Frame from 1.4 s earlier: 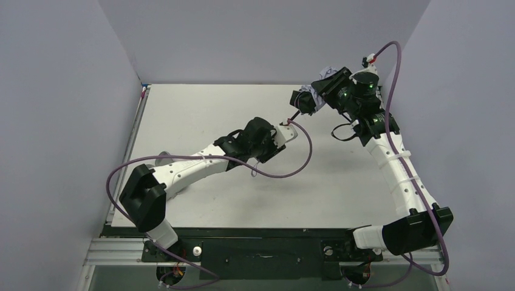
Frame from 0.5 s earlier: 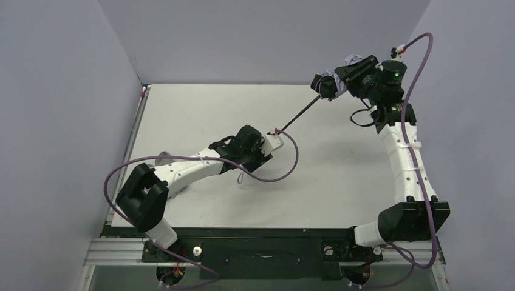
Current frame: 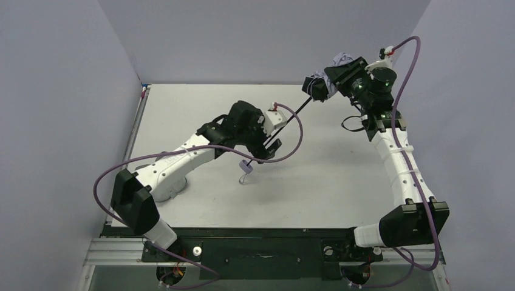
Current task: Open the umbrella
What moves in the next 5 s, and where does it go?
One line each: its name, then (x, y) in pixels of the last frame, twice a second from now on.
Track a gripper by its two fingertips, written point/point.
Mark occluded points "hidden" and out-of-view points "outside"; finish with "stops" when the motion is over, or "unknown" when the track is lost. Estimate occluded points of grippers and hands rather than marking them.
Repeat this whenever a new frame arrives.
lavender and black folding umbrella: (308, 101) (299, 104) (290, 107) (283, 109) (277, 110) (275, 114) (273, 116) (265, 115) (262, 111) (260, 110) (259, 109)
robot's left gripper: (261, 135)/(274, 156) (259, 79)/(271, 96) (279, 93)/(290, 107) (295, 104)/(297, 108) (284, 100)/(288, 102) (287, 108)/(291, 112) (281, 104)/(295, 121) (275, 105)/(284, 119) (282, 109)/(284, 111) (271, 104)/(275, 105) (275, 108)/(278, 109)
robot's right gripper: (328, 69)/(332, 74) (306, 74)/(309, 76) (293, 77)/(296, 76) (288, 79)/(290, 77) (306, 72)/(318, 74) (298, 83)/(314, 85) (297, 83)/(299, 83) (287, 80)/(288, 79) (285, 78)/(288, 77) (294, 88)/(305, 87) (277, 98)/(291, 95)

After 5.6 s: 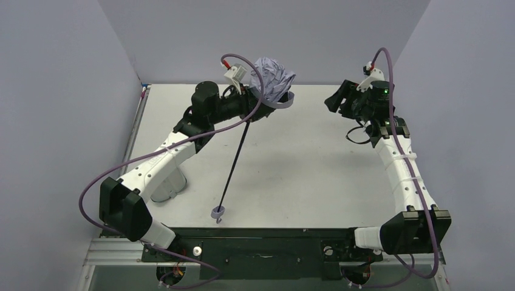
lavender and black folding umbrella: (257, 109) (257, 109) (257, 108) (259, 97) (264, 83) (274, 77) (286, 75) (282, 81) (271, 98) (269, 113) (268, 101)
robot's left gripper: (270, 106)/(273, 108) (270, 109)/(273, 110) (272, 110)/(275, 111) (270, 87)/(273, 87) (280, 78)/(282, 78) (276, 77)/(284, 77) (236, 72)/(253, 84) (263, 119)/(265, 145) (280, 129)/(280, 135) (279, 124)/(280, 126) (265, 63)/(266, 65)
robot's right gripper: (326, 101)/(339, 105) (280, 104)/(289, 99) (315, 123)/(326, 121) (287, 110)/(299, 105) (251, 115)/(260, 110) (259, 112)/(260, 111) (275, 102)/(276, 103) (270, 101)/(271, 102) (265, 111)/(266, 112) (266, 111)/(271, 120) (313, 75)/(319, 81)

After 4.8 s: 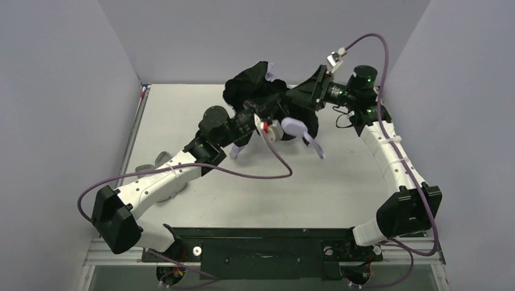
lavender and black folding umbrella: (271, 108) (265, 96) (270, 114) (275, 132) (281, 142) (284, 144) (281, 142) (273, 137) (271, 135) stops
robot's left gripper: (279, 96)/(280, 98) (239, 44)/(241, 45) (255, 66)/(256, 67) (279, 89)/(280, 91) (287, 92)/(288, 93) (290, 95)/(291, 97) (293, 93)/(296, 97) (253, 88)/(260, 98) (283, 116)/(286, 124) (284, 119)/(286, 123) (272, 108)/(274, 111)
robot's right gripper: (288, 93)/(293, 99) (329, 74)/(337, 79) (323, 89)/(330, 90) (298, 113)/(307, 108) (275, 120)/(283, 112) (282, 118)/(289, 111) (274, 115)/(275, 114) (277, 99)/(278, 98) (275, 97)/(277, 96) (278, 96)/(280, 95) (280, 97)/(282, 96)

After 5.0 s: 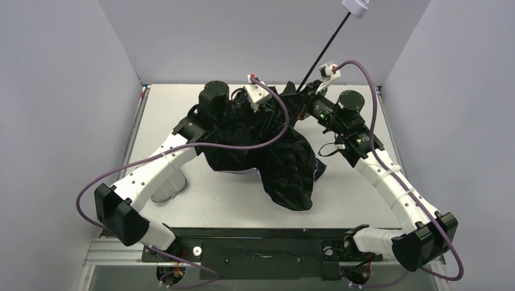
lavender and black folding umbrella: (268, 135) (270, 138) (275, 137) (288, 121) (284, 128) (278, 154) stops
robot's left gripper: (272, 107)/(274, 111) (278, 112)/(281, 117) (268, 141)/(270, 154) (212, 101)/(231, 113) (203, 87)/(224, 98) (225, 103)/(242, 119) (270, 133)/(277, 146) (275, 131)/(279, 137) (276, 132)/(279, 137) (278, 134)/(281, 139) (280, 138)/(282, 142)
robot's right gripper: (280, 97)/(282, 96) (280, 100)/(282, 99) (282, 103)/(284, 102) (281, 95)/(283, 93) (304, 77)/(306, 76) (275, 118)/(277, 117) (270, 121)/(272, 120) (270, 121)/(272, 120) (271, 118)/(274, 117) (273, 120)/(275, 119) (274, 121)/(277, 121)

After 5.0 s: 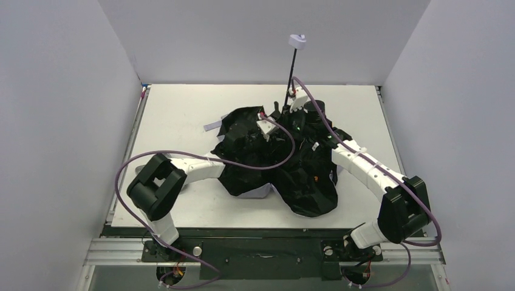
lavender and black folding umbrella: (278, 154) (279, 163) (276, 170) (268, 173) (266, 174) (266, 173) (265, 170) (249, 140) (230, 103) (216, 75) (214, 61)
robot's left gripper: (280, 139)/(282, 142) (283, 144)/(287, 149) (276, 154)/(279, 158) (266, 156)/(274, 168) (263, 147)/(274, 166) (260, 140)/(267, 150) (266, 152)/(267, 154) (265, 134)/(266, 135) (247, 82)/(248, 85) (225, 61)/(226, 63) (231, 64)/(231, 65)
robot's right gripper: (275, 122)/(277, 121) (280, 113)/(286, 110) (277, 108)/(286, 102) (272, 115)/(283, 107) (268, 116)/(273, 112) (266, 115)/(272, 110) (270, 113)/(283, 103) (305, 106)/(330, 100) (333, 99)/(359, 98) (302, 102)/(320, 97) (275, 132)/(285, 124)

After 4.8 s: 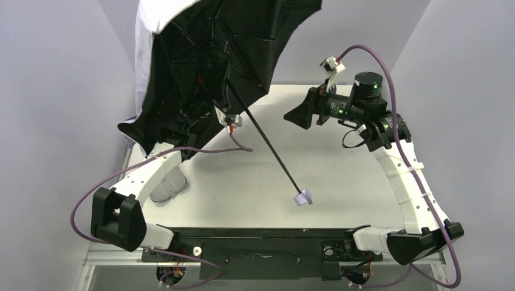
lavender and black folding umbrella: (213, 64) (216, 57) (218, 50) (219, 45) (220, 40) (220, 32) (220, 26) (220, 29) (218, 37) (219, 46) (240, 54)
robot's left gripper: (229, 62)/(230, 64) (228, 64)/(228, 65) (215, 45)/(216, 46) (216, 38)/(216, 39) (216, 30)/(217, 31) (216, 17)/(217, 18) (211, 5)/(213, 8) (212, 2)/(213, 4) (208, 4)/(209, 5) (215, 37)/(216, 39) (237, 49)/(238, 51)
robot's right gripper: (285, 116)/(298, 107) (264, 154)/(271, 147) (267, 170)/(268, 168) (267, 166)/(268, 165) (268, 160)/(269, 159) (269, 152)/(270, 150) (268, 142)/(269, 140) (263, 144)/(264, 143) (257, 146)/(258, 144) (259, 173)/(261, 166) (254, 161)/(255, 160)

